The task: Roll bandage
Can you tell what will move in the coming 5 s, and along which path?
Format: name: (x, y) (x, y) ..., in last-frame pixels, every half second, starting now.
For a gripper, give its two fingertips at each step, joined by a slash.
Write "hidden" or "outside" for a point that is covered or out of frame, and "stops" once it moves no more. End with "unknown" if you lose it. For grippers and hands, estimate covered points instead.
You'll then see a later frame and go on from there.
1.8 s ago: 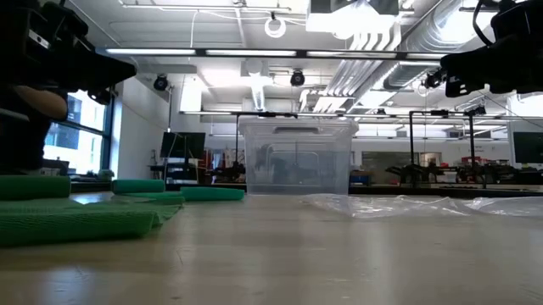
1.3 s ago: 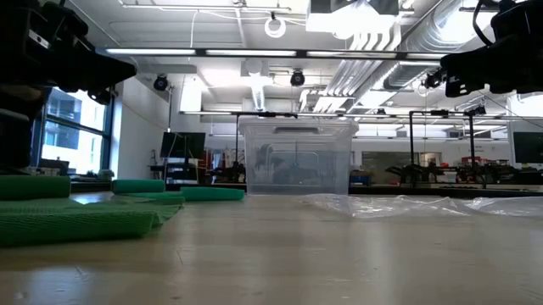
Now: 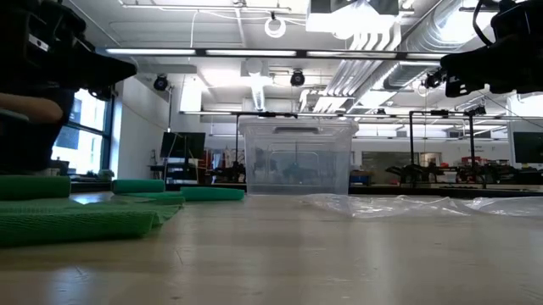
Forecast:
teal mesh bandage: (174, 191) (174, 191) (174, 191) (174, 191) (174, 191) (174, 191) (174, 191) (174, 191) (178, 192) (183, 193) (189, 193)
robot's left gripper: (137, 69)/(136, 68) (137, 65)/(137, 64) (137, 65)/(137, 64) (137, 65)/(137, 64) (137, 44)/(137, 43) outside outside outside outside outside outside
robot's right gripper: (442, 63)/(442, 63) (442, 63)/(442, 63) outside (411, 21)/(411, 21) outside (230, 15)/(231, 23) (149, 68)/(155, 78) (145, 159)/(157, 162) (161, 201)/(168, 200) (177, 241)/(178, 241) (169, 202)/(181, 206)

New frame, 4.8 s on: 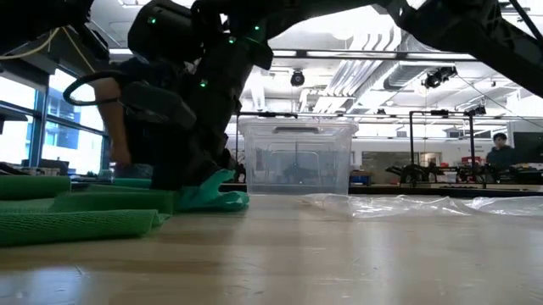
teal mesh bandage: (187, 194) (195, 191) (195, 191) (195, 191) (204, 181) (215, 169) (253, 143) (276, 142) (315, 107) (330, 99) (335, 100)
robot's left gripper: outside outside outside outside outside outside (125, 1)/(125, 1) (137, 15)/(137, 15) outside outside outside
robot's right gripper: (165, 223)/(172, 223) (172, 145)/(177, 155) (170, 145)/(171, 148) (155, 172)/(153, 175) (161, 203)/(160, 204) (198, 137)/(197, 137) (263, 83)/(262, 83) (303, 91)/(303, 90) (333, 30)/(333, 31) (335, 12)/(334, 12) outside

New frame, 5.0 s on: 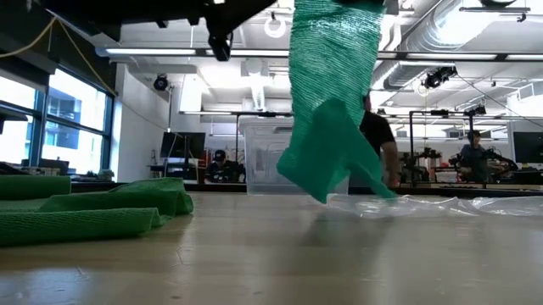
teal mesh bandage: (334, 100) (338, 102) (327, 100) (323, 99) (324, 100) (327, 102) (273, 130) (248, 149) (250, 141) (282, 58) (247, 61)
robot's left gripper: outside outside (304, 5)/outside outside outside outside (250, 45)/(250, 45) (229, 70)/(229, 70) (200, 81)/(200, 81) (163, 116)/(163, 116) (195, 121)/(195, 121)
robot's right gripper: outside (344, 10)/(343, 10) outside outside outside outside outside/(347, 2) (325, 183)/(309, 179) (322, 165)/(321, 164) outside outside

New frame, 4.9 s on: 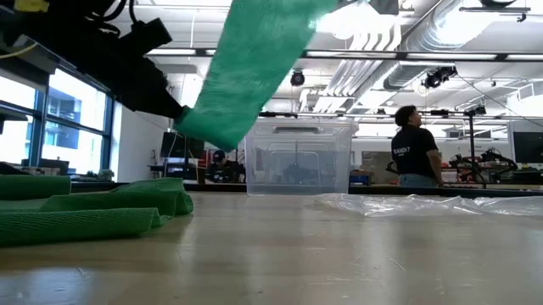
teal mesh bandage: (253, 64) (224, 51) (238, 17) (253, 66) (227, 82) (239, 118) (230, 146) (225, 158) (236, 142) (284, 58) (276, 50)
robot's left gripper: (191, 118)/(191, 118) (189, 105)/(189, 105) outside outside outside outside (237, 76)/(237, 76) (227, 100)/(227, 100) (221, 100)/(221, 100) (215, 80)/(215, 80) (210, 92)/(210, 92)
robot's right gripper: outside outside (302, 6)/(302, 6) (298, 87)/(296, 91) (348, 65)/(341, 75) (418, 49)/(393, 74) (316, 94)/(307, 103) (266, 188)/(259, 186) (283, 200)/(283, 200) (356, 27)/(356, 27) outside

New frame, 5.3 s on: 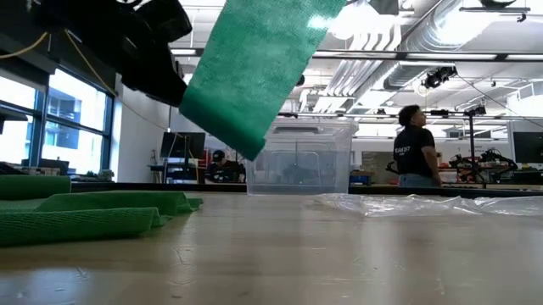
teal mesh bandage: (259, 61) (287, 31) (287, 24) (260, 45) (233, 61) (227, 101) (221, 141) (218, 165) (230, 124) (243, 83) (253, 71)
robot's left gripper: (206, 111)/(206, 111) (200, 57)/(200, 57) outside outside outside (218, 100)/(218, 100) (214, 129)/(214, 129) (203, 142)/(203, 142) (197, 145)/(197, 145) (203, 119)/(203, 119) (212, 113)/(212, 113)
robot's right gripper: outside (352, 5)/(352, 5) (290, 87)/(290, 87) (298, 65)/(294, 75) (357, 46)/(345, 52) (316, 75)/(304, 86) (238, 182)/(232, 180) (272, 204)/(271, 204) (299, 17)/(299, 17) outside outside

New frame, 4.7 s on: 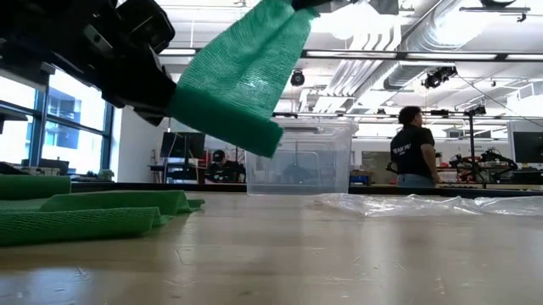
teal mesh bandage: (241, 85) (261, 62) (276, 54) (283, 65) (247, 44) (224, 27) (234, 52) (235, 62) (253, 24) (264, 36) (268, 37)
robot's left gripper: (202, 112)/(202, 112) (229, 70)/(229, 70) outside outside (182, 57)/(182, 57) (163, 11)/(163, 11) (197, 96)/(197, 96) (196, 86)/(196, 86) outside outside outside
robot's right gripper: (294, 8)/(294, 8) outside (346, 85)/(346, 85) (366, 175)/(366, 175) outside (312, 18)/(312, 18) outside outside (281, 99)/(281, 99) (264, 101)/(264, 102) (309, 83)/(308, 90)

